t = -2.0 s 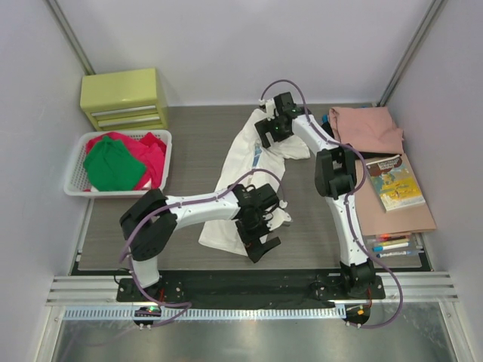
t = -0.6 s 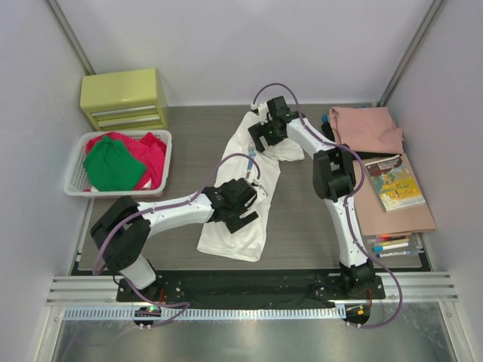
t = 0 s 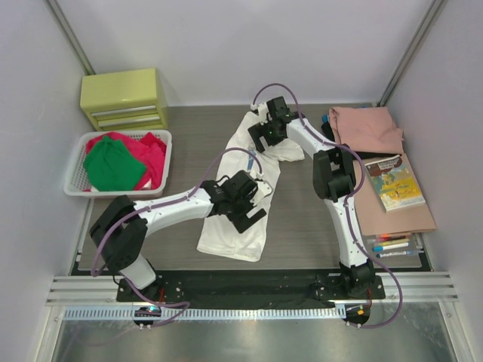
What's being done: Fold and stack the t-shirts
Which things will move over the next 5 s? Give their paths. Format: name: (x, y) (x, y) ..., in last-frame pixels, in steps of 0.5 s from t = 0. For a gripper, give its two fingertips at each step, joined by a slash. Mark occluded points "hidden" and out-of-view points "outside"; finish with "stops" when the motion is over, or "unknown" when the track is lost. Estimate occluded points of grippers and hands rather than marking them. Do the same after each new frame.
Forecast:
robot's left gripper: (232, 206)/(247, 227) (236, 219)/(250, 238) (237, 220)/(251, 238) (238, 220)/(252, 239) (238, 220)/(252, 239) (240, 224)/(254, 243) (244, 229)/(256, 248) (244, 229)/(256, 249) (245, 229)/(257, 249) (250, 199)/(264, 221) (180, 118)/(207, 133)
robot's right gripper: (257, 152)/(274, 141) (257, 152)/(274, 141) (257, 152)/(274, 141) (251, 148)/(267, 137) (238, 154)/(253, 141) (243, 149)/(260, 137) (249, 141)/(267, 129) (250, 136)/(269, 125) (244, 72)/(274, 60) (252, 98)/(278, 86) (266, 133)/(289, 120)

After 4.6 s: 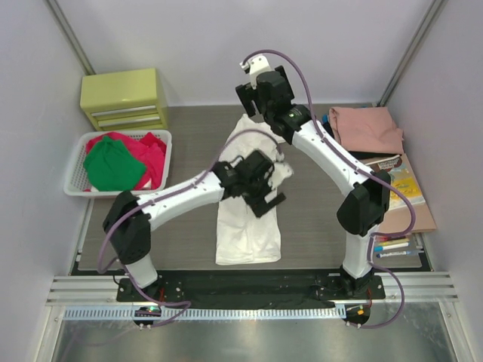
robot's left gripper: (252, 190)/(266, 211) (179, 119)/(206, 134) (154, 137)/(154, 137) (115, 145)/(126, 144) (110, 146)/(126, 144) (108, 147)/(123, 146) (114, 154)/(129, 152) (117, 159)/(131, 158) (122, 167)/(136, 166) (124, 171)/(138, 170) (125, 171)/(138, 170)
robot's right gripper: (252, 99)/(278, 87) (267, 135)/(290, 122) (286, 136)/(286, 136) (265, 150)/(285, 142) (259, 138)/(277, 131) (268, 140)/(268, 140) (262, 137)/(262, 137) (256, 120)/(256, 120) (256, 125)/(273, 113) (260, 133)/(280, 121) (252, 134)/(264, 128)

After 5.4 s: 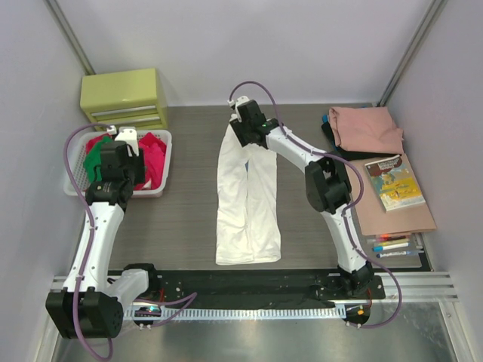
robot's left gripper: (125, 172)/(139, 171) (125, 172)/(139, 172) (126, 174)/(139, 174) (128, 177)/(141, 177) (128, 177)/(142, 177) (128, 177)/(141, 177) (128, 177)/(142, 177) (130, 180)/(143, 180) stops
robot's right gripper: (244, 139)/(256, 131) (235, 144)/(248, 136) (241, 141)/(241, 141) (249, 147)/(258, 141) (260, 147)/(260, 147) (244, 132)/(244, 132) (252, 144)/(252, 144) (275, 141)/(275, 141) (270, 141)/(270, 141) (248, 136)/(248, 136) (279, 145)/(279, 145)

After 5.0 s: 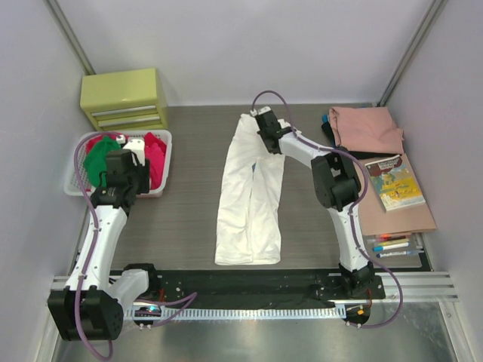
robot's left gripper: (131, 182)/(144, 182) (133, 182)/(146, 182) (135, 183)/(148, 184) (135, 184)/(151, 185) (137, 186)/(152, 187) (136, 187)/(152, 188) (136, 187)/(152, 188) (135, 189)/(151, 190) (136, 189)/(152, 191) (139, 190)/(162, 193) (166, 196)/(185, 200)
robot's right gripper: (276, 145)/(276, 145) (276, 142)/(290, 135) (303, 142)/(313, 138) (305, 131)/(305, 131) (279, 135)/(279, 135) (278, 137)/(278, 137) (266, 134)/(266, 134) (250, 138)/(253, 136) (250, 139)/(265, 129) (283, 143)/(305, 129) (312, 192)/(334, 180)

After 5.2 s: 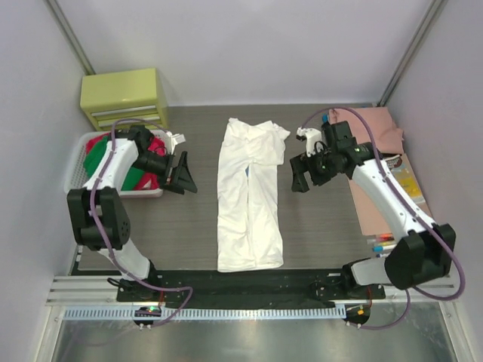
white t-shirt: (250, 194) (250, 194) (250, 194) (250, 194) (250, 194) (250, 194) (250, 194) (250, 194) (250, 194) (251, 184) (251, 178)
robot's left gripper: (186, 194)/(198, 191) (193, 203)/(208, 206) (181, 189)/(203, 198) (200, 213)/(218, 216) (205, 190)/(217, 192) (200, 152)/(212, 154) (89, 130)/(127, 127) (90, 153)/(125, 150) (86, 159)/(121, 155) (96, 168)/(129, 166) (105, 171)/(137, 170)
robot's right gripper: (293, 189)/(311, 179) (296, 199)/(311, 192) (296, 206)/(309, 195) (282, 213)/(291, 206) (287, 198)/(287, 198) (263, 162)/(272, 156) (245, 130)/(263, 121) (245, 148)/(263, 140) (237, 153)/(254, 146) (239, 142)/(256, 135) (240, 137)/(258, 129)

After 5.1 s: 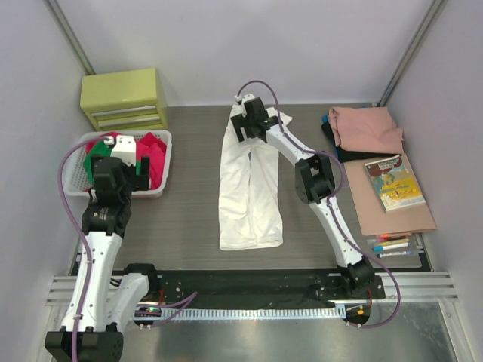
robot's left gripper: (107, 172)/(139, 172) (118, 178)/(149, 179) (133, 187)/(162, 188) (182, 192)/(200, 195) (191, 197)/(207, 196) (209, 216)/(220, 204) (219, 227)/(231, 218) (168, 177)/(193, 183) (166, 187)/(190, 190) (165, 189)/(189, 192) (160, 188)/(185, 191)
robot's right gripper: (239, 136)/(258, 128) (236, 102)/(257, 93) (281, 155)/(305, 143) (296, 193)/(315, 183) (294, 199)/(310, 192) (281, 206)/(293, 205) (276, 220)/(287, 219) (274, 221)/(286, 210) (274, 232)/(284, 217) (264, 247)/(269, 229) (246, 245)/(250, 226)

